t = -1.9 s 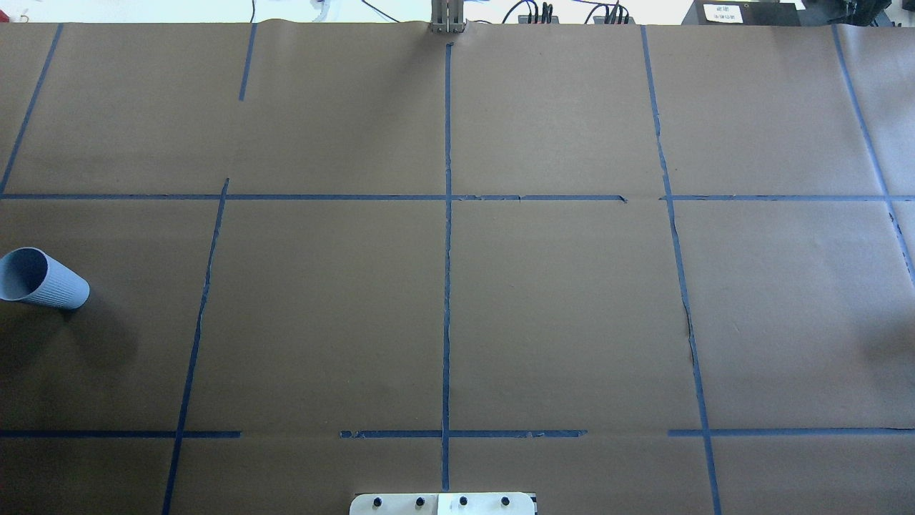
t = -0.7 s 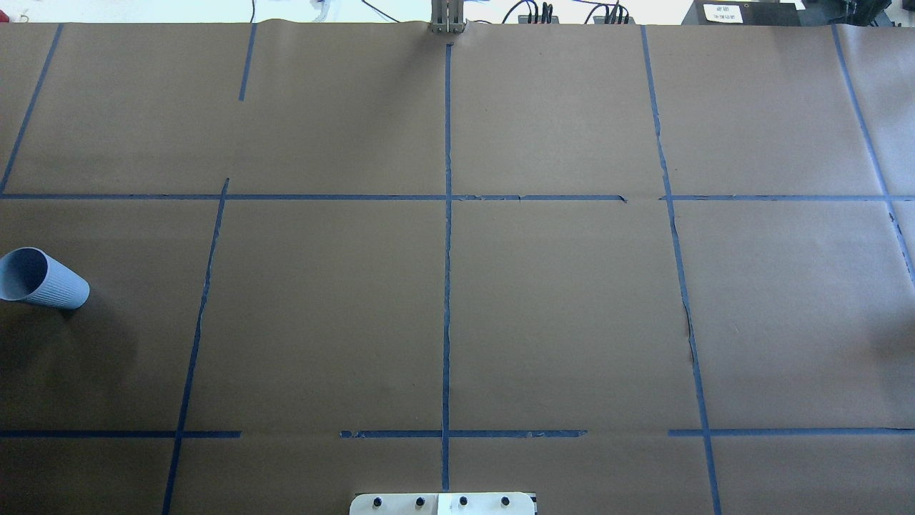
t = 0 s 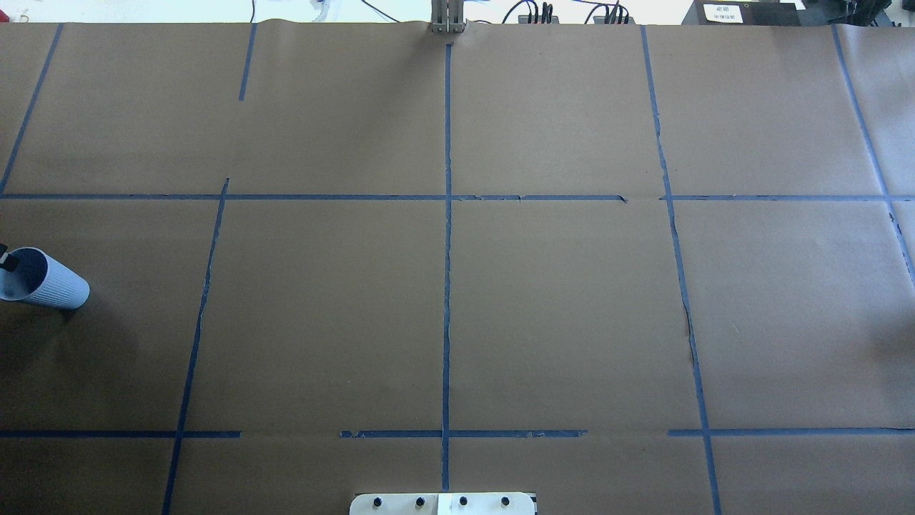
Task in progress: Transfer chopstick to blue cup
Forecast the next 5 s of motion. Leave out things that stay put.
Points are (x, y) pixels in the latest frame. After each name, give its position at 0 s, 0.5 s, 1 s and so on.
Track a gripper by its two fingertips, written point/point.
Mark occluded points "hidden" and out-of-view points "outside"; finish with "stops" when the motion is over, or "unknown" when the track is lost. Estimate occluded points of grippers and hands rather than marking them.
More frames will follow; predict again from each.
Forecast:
blue ribbed cup: (43, 279) (43, 279) (67, 257) (209, 231) (379, 254) (454, 282) (451, 287) (448, 292) stops
robot's left gripper: outside/(23, 268) (7, 276)/(40, 281) (45, 268)/(47, 268) (173, 220)/(176, 220) (385, 272)/(387, 272) (436, 297)/(438, 296) (428, 304)/(430, 304) (416, 298)/(447, 296) (380, 272)/(441, 263) (371, 270)/(432, 261) (370, 271)/(431, 261)

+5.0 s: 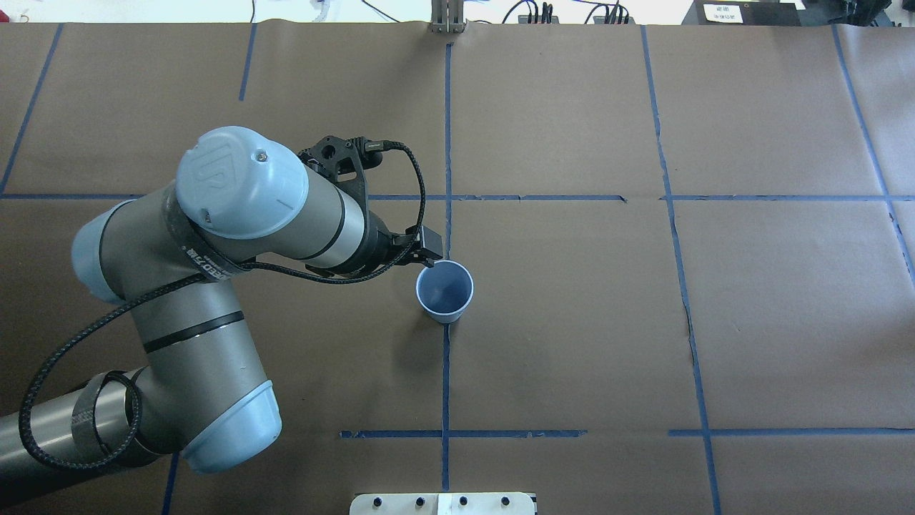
pink chopstick: hidden hidden hidden hidden hidden hidden (861, 127) (600, 160) (487, 221) (466, 249) (465, 257)
robot's left gripper: (370, 271)/(431, 261) (370, 272)/(431, 261) (368, 274)/(429, 263) (368, 274)/(429, 263) (368, 274)/(430, 263) (357, 240)/(420, 226) (317, 169)/(381, 148) (309, 156)/(373, 137) (310, 157)/(374, 139) (311, 160)/(375, 142) (298, 164)/(361, 150)
robot's right gripper: outside outside outside outside outside outside outside (609, 120)/(614, 121) (487, 197)/(493, 198) (470, 228)/(475, 229) (456, 253)/(490, 254)

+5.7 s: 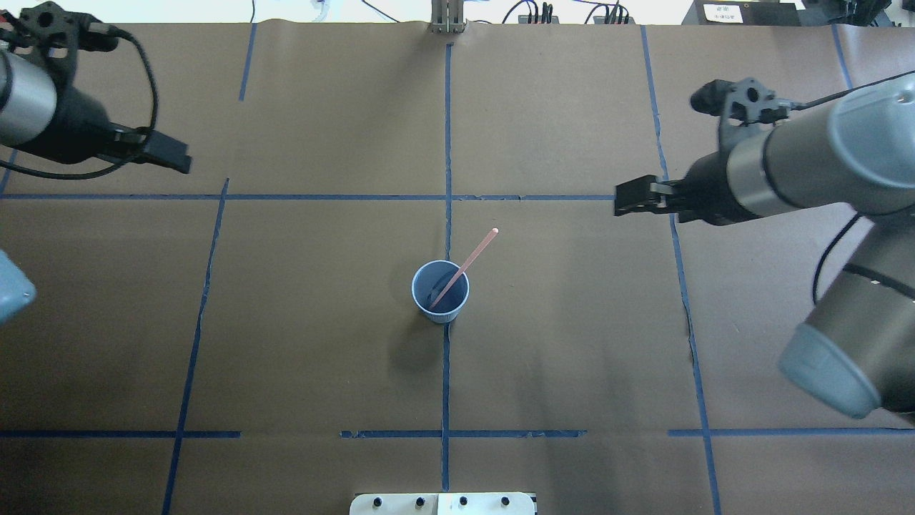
robot's left gripper: (129, 158)/(190, 167) outside outside outside outside outside outside outside outside outside outside
robot's right gripper: (623, 210)/(683, 216) (874, 210)/outside outside outside outside outside outside outside outside outside outside

